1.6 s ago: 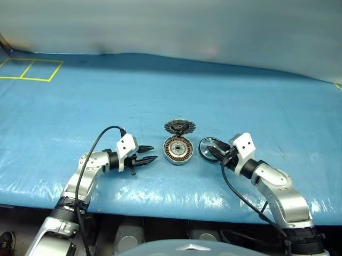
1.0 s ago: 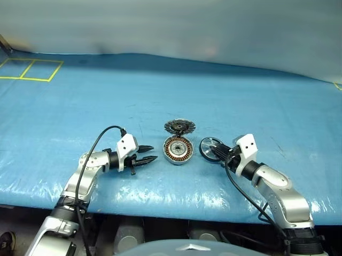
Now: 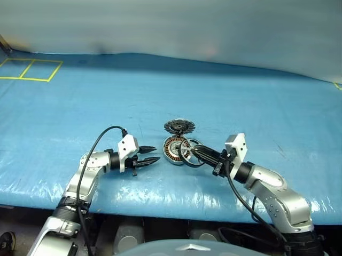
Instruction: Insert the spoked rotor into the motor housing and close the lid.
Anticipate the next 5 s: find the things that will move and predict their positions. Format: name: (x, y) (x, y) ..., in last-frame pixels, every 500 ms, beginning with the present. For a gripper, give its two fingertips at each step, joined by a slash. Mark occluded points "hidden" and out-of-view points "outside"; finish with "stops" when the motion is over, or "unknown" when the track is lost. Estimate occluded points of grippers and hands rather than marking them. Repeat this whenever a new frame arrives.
spoked rotor: (192, 153) (187, 150) (182, 147) (180, 146) (178, 148) stops
right gripper: (191, 149)/(193, 146) (186, 147)/(188, 143) (181, 144)/(183, 141) (178, 143)/(181, 139) (177, 146)/(183, 138) (176, 148)/(183, 140) (172, 148)/(175, 144) (172, 149)/(174, 146) (182, 144)/(184, 142) (194, 121)/(196, 119) (179, 124)/(181, 122)

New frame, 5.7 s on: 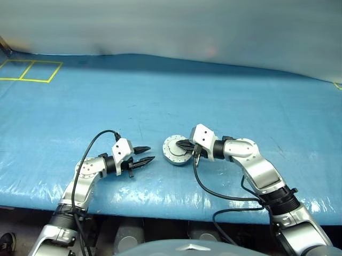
left gripper: (155, 157)/(151, 148) (156, 158)/(152, 149) (157, 158)/(153, 149) (157, 158)/(153, 149) (157, 159)/(153, 150) (157, 159)/(152, 150) (157, 159)/(153, 150) (157, 159)/(153, 150) (161, 157)/(157, 149) (165, 153)/(163, 148) (170, 149)/(170, 147)
right gripper: (176, 143)/(178, 141) (176, 142)/(180, 138) (173, 148)/(180, 139) (169, 154)/(181, 139) (170, 154)/(181, 138) (172, 153)/(182, 138) (173, 153)/(182, 138) stops

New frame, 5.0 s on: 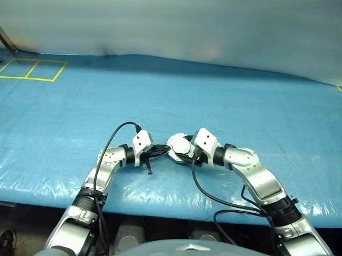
round motor housing: (182, 149) (182, 149) (182, 149) (182, 149) (181, 146) (180, 134) (176, 124) (165, 135) (164, 135) (156, 131) (123, 114)
round silver motor lid: (182, 147) (182, 147) (182, 147) (182, 147) (181, 144) (180, 132) (176, 122) (165, 134) (164, 134) (156, 130) (123, 112)
left gripper: (170, 149)/(170, 147) (173, 149)/(172, 147) (173, 149)/(173, 147) (173, 150)/(172, 148) (171, 149)/(170, 147) (166, 142)/(164, 139) (171, 137)/(166, 135) (174, 127)/(169, 133) (171, 125)/(167, 132) (161, 120)/(158, 128) (124, 103)/(123, 110)
right gripper: (175, 154)/(183, 137) (176, 151)/(187, 137) (185, 142)/(195, 141) (186, 142)/(190, 148) (190, 140)/(191, 146) (191, 130)/(191, 136) (188, 121)/(188, 128) (177, 132)/(179, 138) (177, 129)/(180, 137) (183, 122)/(186, 131) (189, 123)/(191, 129)

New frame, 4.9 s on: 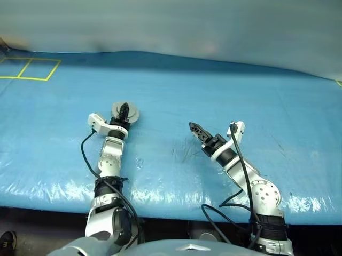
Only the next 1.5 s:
round motor housing: (125, 114) (115, 116) (116, 117) (113, 118)
round silver motor lid: (125, 112) (115, 114) (115, 114) (112, 115)
left gripper: (126, 103)/(125, 110) (118, 101)/(117, 110) (83, 108)/(76, 127) (172, 141)/(156, 124)
right gripper: (189, 123)/(191, 129) (188, 124)/(190, 130) (192, 124)/(208, 125) (200, 127)/(219, 119)

